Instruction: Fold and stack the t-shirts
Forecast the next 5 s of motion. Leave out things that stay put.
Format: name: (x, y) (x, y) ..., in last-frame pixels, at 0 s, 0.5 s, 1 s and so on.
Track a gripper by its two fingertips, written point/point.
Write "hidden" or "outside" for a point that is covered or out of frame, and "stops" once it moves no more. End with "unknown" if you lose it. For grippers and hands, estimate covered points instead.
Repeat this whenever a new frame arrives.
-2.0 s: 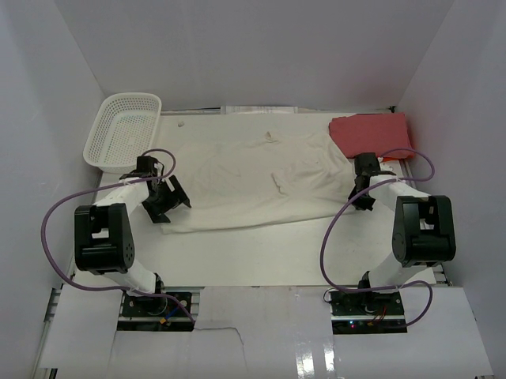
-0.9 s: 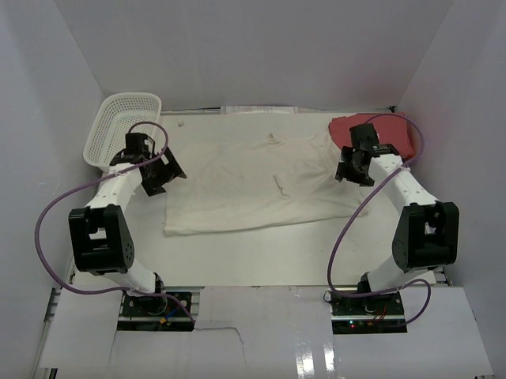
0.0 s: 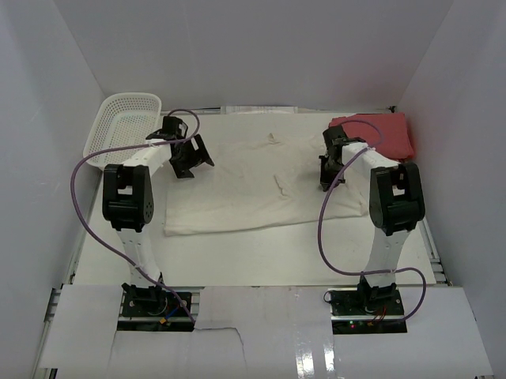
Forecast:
white t-shirt: (263, 182) (263, 182) (263, 182) (263, 182) (263, 193) (264, 204) (265, 214) stops
robot's left gripper: (194, 175)/(212, 164) (195, 183)/(216, 173) (195, 211)/(215, 202) (205, 219)/(205, 219) (205, 221)/(205, 221) (200, 239)/(200, 239) (187, 255)/(187, 255) (205, 187)/(213, 182) (223, 179)/(234, 174) (229, 178)/(241, 173) (229, 179)/(241, 175)
robot's right gripper: (326, 190)/(326, 190) (327, 198)/(327, 198) (331, 204)/(331, 204) (333, 207)/(333, 207) (332, 209)/(332, 209) (330, 224)/(330, 224) (340, 250)/(340, 250) (304, 170)/(325, 170) (316, 151)/(337, 153) (308, 160)/(326, 162) (311, 170)/(314, 171)

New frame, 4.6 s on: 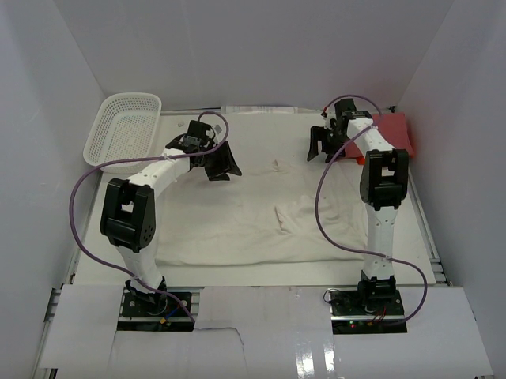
robot's left gripper: (229, 178)/(241, 173) (229, 179)/(241, 175) (230, 180)/(242, 175) (234, 185)/(246, 181) stops
robot's right gripper: (308, 160)/(325, 162) (311, 171)/(313, 171) (311, 160)/(311, 160) (315, 170)/(316, 170) (303, 177)/(304, 176) (301, 187)/(302, 186) (303, 201)/(313, 196) (290, 171)/(305, 168) (288, 182)/(293, 182) (289, 177)/(290, 177) (291, 185)/(298, 185)

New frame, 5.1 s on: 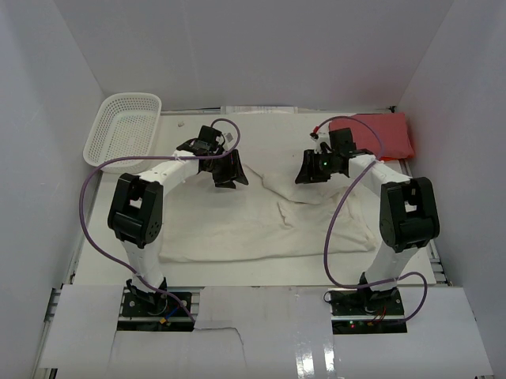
robot's left gripper: (236, 187)/(248, 183) (236, 188)/(248, 184) (236, 188)/(248, 184) (236, 188)/(248, 184) (236, 189)/(248, 185) (235, 189)/(247, 186) (235, 189)/(247, 186) (235, 189)/(247, 186) (235, 190)/(247, 186) (235, 190)/(247, 186) (229, 180)/(240, 175)
robot's right gripper: (296, 181)/(303, 181) (308, 178)/(315, 180) (312, 184)/(316, 186) (304, 178)/(307, 179) (299, 174)/(304, 176) (298, 176)/(301, 177) (299, 168)/(303, 169) (304, 174)/(309, 177) (308, 175)/(312, 176) (308, 173)/(308, 173) (307, 142)/(307, 142)

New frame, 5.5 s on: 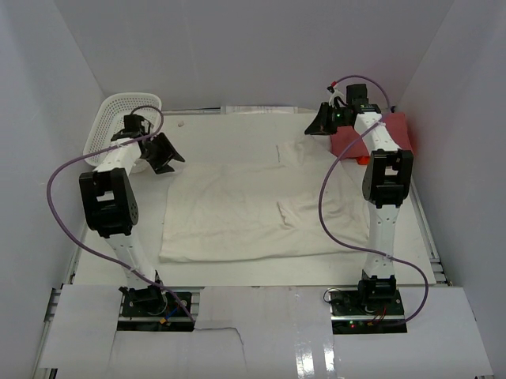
robot's left gripper: (175, 169)/(185, 160) (167, 180)/(178, 172) (171, 193)/(179, 183) (175, 187)/(182, 177) (175, 178)/(176, 177) (192, 165)/(193, 165) (199, 202)/(200, 202) (178, 201)/(201, 202) (195, 196)/(216, 194) (204, 180)/(222, 180) (209, 190)/(224, 191)

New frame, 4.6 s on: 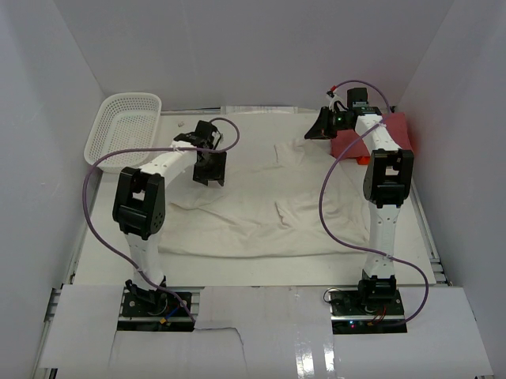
white t-shirt: (274, 208) (274, 208) (274, 208) (274, 208) (274, 208) (274, 208) (272, 206) (268, 204) (266, 200) (262, 195) (261, 194)
robot's left gripper: (208, 184)/(223, 184) (207, 190)/(222, 190) (203, 188)/(217, 187) (210, 189)/(217, 189) (207, 193)/(219, 191) (213, 193)/(213, 193) (196, 161)/(196, 161) (180, 157)/(180, 157) (171, 165)/(171, 165) (166, 153)/(166, 153) (167, 150)/(167, 150)
robot's right gripper: (305, 137)/(305, 137) (305, 137)/(305, 137) (305, 137)/(305, 137) (305, 137)/(305, 137) (305, 137)/(305, 137) (305, 137)/(305, 137) (306, 137)/(306, 137) (322, 130)/(322, 130) (329, 121)/(329, 121) (329, 117)/(329, 117) (328, 117)/(328, 117)

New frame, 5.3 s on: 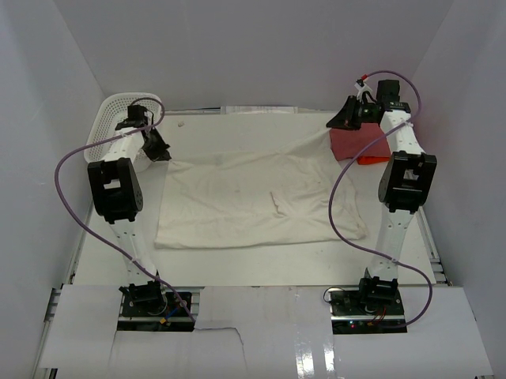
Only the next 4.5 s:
white t-shirt: (261, 197) (261, 197) (260, 198) (260, 202) (261, 205) (261, 207) (262, 210) stops
robot's left gripper: (170, 158)/(170, 158) (170, 156)/(170, 156) (168, 157)/(168, 157) (165, 162)/(165, 162) (165, 170)/(165, 170) (162, 167)/(162, 167) (164, 181)/(164, 181) (167, 192)/(167, 192) (154, 216)/(172, 199) (161, 189)/(177, 173)
robot's right gripper: (327, 125)/(327, 125) (329, 125)/(329, 125) (330, 136)/(330, 136) (332, 146)/(332, 146) (334, 150)/(334, 150) (339, 158)/(339, 158) (342, 171)/(342, 171) (343, 192)/(343, 192) (342, 202)/(350, 205) (321, 193)/(329, 196)

